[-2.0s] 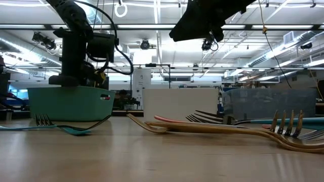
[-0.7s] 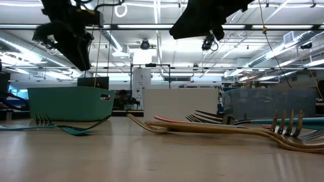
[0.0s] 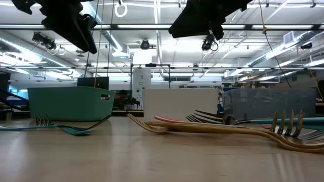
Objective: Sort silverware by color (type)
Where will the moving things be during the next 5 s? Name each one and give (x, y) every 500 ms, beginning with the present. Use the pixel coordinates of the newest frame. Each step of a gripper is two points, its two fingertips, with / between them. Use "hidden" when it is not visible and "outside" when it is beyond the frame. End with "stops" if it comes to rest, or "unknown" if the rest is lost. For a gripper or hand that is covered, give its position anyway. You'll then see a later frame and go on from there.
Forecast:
gold fork: (251, 134) (251, 134) (251, 134) (251, 134) (251, 134) (251, 134) (251, 134) (251, 134) (250, 135) (240, 135) (208, 133)
gold fork: (257, 133) (257, 133) (257, 133) (257, 133) (257, 133) (257, 133) (257, 133) (257, 133) (256, 133) (245, 133) (215, 133)
gold fork: (196, 127) (196, 127) (196, 127) (196, 127) (196, 127) (196, 127) (196, 127) (196, 127) (195, 127) (187, 128) (162, 128)
teal-handled fork: (268, 121) (268, 121) (268, 121) (268, 121) (268, 121) (268, 121) (268, 121) (268, 121) (268, 121) (266, 121) (257, 122)
pink-handled fork: (229, 125) (229, 125) (229, 125) (229, 125) (229, 125) (229, 125) (229, 125) (229, 125) (228, 125) (222, 126) (203, 125)
teal-handled fork: (255, 124) (255, 124) (255, 124) (255, 124) (255, 124) (255, 124) (255, 124) (255, 124) (255, 124) (249, 124) (228, 123)
teal-handled fork: (62, 127) (62, 127) (62, 127) (62, 127) (62, 127) (62, 127) (62, 127) (62, 127) (62, 127) (62, 127) (55, 127)
robot's left gripper: (95, 52)/(89, 51) (94, 54)/(86, 50) (92, 75)/(83, 73) (116, 84)/(106, 84) (141, 83)/(131, 84) (167, 92)/(158, 95) (195, 102)/(187, 108) (217, 110)/(206, 121) (213, 131)/(208, 138) (196, 142)/(193, 145) (157, 143)/(153, 144)
robot's right gripper: (170, 32)/(173, 36) (170, 32)/(173, 36) (169, 32)/(172, 36) (170, 34)/(173, 37) (179, 48)/(182, 50) (188, 56)/(191, 56) (191, 58)/(194, 58) (191, 57)/(194, 58) (191, 55)/(194, 56) stops

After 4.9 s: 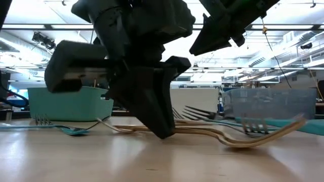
gold fork: (213, 133) (190, 131) (168, 129) (156, 109) (135, 92) (120, 82) (104, 71) (91, 61) (86, 63) (84, 72) (84, 78)
gold fork: (218, 132) (204, 133) stops
gold fork: (166, 128) (146, 126) stops
teal-handled fork: (261, 122) (240, 121) stops
pink-handled fork: (207, 125) (190, 124) stops
teal-handled fork: (233, 123) (209, 123) (206, 123) stops
teal-handled fork: (45, 126) (26, 126) stops
teal-handled fork: (61, 127) (31, 128) stops
robot's left gripper: (163, 141)/(160, 143) (146, 131)/(143, 132) (130, 131)/(126, 131) (132, 110)/(129, 111) (122, 91)/(120, 91) (108, 85)/(107, 86) (100, 69)/(99, 70) (91, 60)/(91, 60) (85, 64)/(85, 65) (84, 76)/(83, 77) (86, 79)/(86, 79)
robot's right gripper: (191, 52)/(194, 54) (190, 52)/(194, 53) (189, 51)/(193, 52) (189, 50)/(193, 52) (189, 47)/(193, 49) (191, 45)/(194, 46) (189, 43)/(193, 45) (186, 40)/(190, 43) (186, 39)/(189, 41) stops

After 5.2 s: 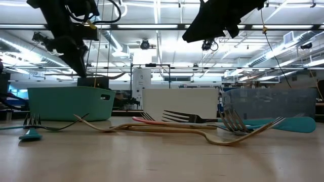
gold fork: (85, 75) (75, 83) (73, 90) (78, 95) (88, 91) (96, 83) (93, 84) (93, 84) (91, 85) (89, 87) hidden
green plastic bin: (71, 104) (71, 104) (75, 104) (81, 104) (86, 104) (86, 104) (86, 104) (86, 104) (85, 104) (80, 104) (80, 104)
robot's left gripper: (85, 76)/(84, 77) (73, 83)/(72, 83) (75, 93)/(75, 94) (83, 98)/(82, 99) (80, 94)/(80, 95) (99, 85)/(98, 85) (92, 87)/(92, 88) (91, 86)/(91, 87) (93, 86)/(93, 87) (86, 88)/(86, 89) (84, 89)/(83, 90)
robot's right gripper: (184, 39)/(187, 41) (183, 38)/(186, 40) (183, 38)/(186, 40) (182, 37)/(185, 39) (182, 36)/(185, 38) (181, 35)/(184, 37) (180, 35)/(183, 37) (179, 33)/(182, 35) stops

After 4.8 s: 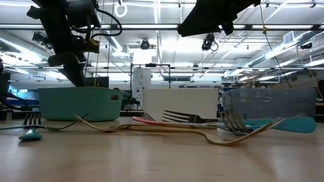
robot's left gripper: (84, 89)/(84, 90) (88, 87)/(87, 89) (98, 91)/(98, 92) (101, 92)/(99, 95) (95, 101)/(95, 104) (101, 87)/(100, 89) (103, 79)/(101, 81) (97, 92)/(97, 93) (101, 86)/(99, 88) (100, 75)/(96, 75) (111, 78)/(107, 76)
robot's right gripper: (179, 32)/(182, 35) (178, 32)/(181, 34) (178, 31)/(181, 33) (177, 29)/(180, 32) (177, 29)/(180, 31) (177, 29)/(180, 32) (176, 29)/(178, 32) (175, 28)/(178, 31) (170, 52)/(172, 55) (180, 73)/(182, 75) (218, 98)/(218, 99)

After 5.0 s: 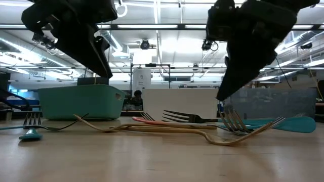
teal-handled fork: (240, 121) (240, 121) (238, 121) (237, 113) (241, 102) (262, 92) (281, 66) (279, 68) (277, 72) (272, 86) (268, 91)
robot's left gripper: (111, 78)/(107, 76) (103, 84)/(98, 83) (99, 86)/(94, 85) (99, 86)/(94, 85) (99, 86)/(94, 85) (99, 87)/(93, 86) (99, 87)/(93, 86) stops
robot's right gripper: (218, 98)/(218, 99) (218, 123)/(219, 123) (221, 124)/(221, 124) (224, 117)/(224, 117) (226, 101)/(226, 101) (255, 94)/(255, 94) (271, 71)/(271, 71) (262, 59)/(262, 59) (269, 75)/(269, 75) (260, 87)/(260, 87) (260, 94)/(260, 94)

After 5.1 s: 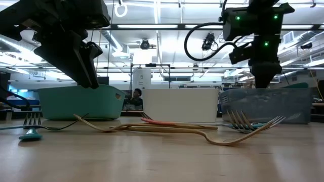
silver metal fork: hidden hidden hidden hidden hidden hidden hidden hidden (249, 86) (222, 51) (199, 52)
robot's left gripper: (97, 88)/(90, 87) (97, 88)/(91, 87) (94, 89)/(87, 87) (94, 89)/(86, 88) (92, 89)/(85, 88) (93, 89)/(85, 88) (91, 90)/(83, 88) (102, 69)/(94, 66) (111, 68)/(106, 67) (137, 53)/(136, 53) (138, 50)/(136, 49)
robot's right gripper: (259, 94)/(259, 94) (257, 95)/(257, 93) (254, 107)/(255, 106) (253, 111)/(254, 110) (258, 117)/(259, 116) (254, 111)/(255, 111) (254, 118)/(254, 118) (250, 108)/(250, 108) (245, 85)/(246, 85) (215, 51)/(215, 51) (193, 47)/(193, 47)

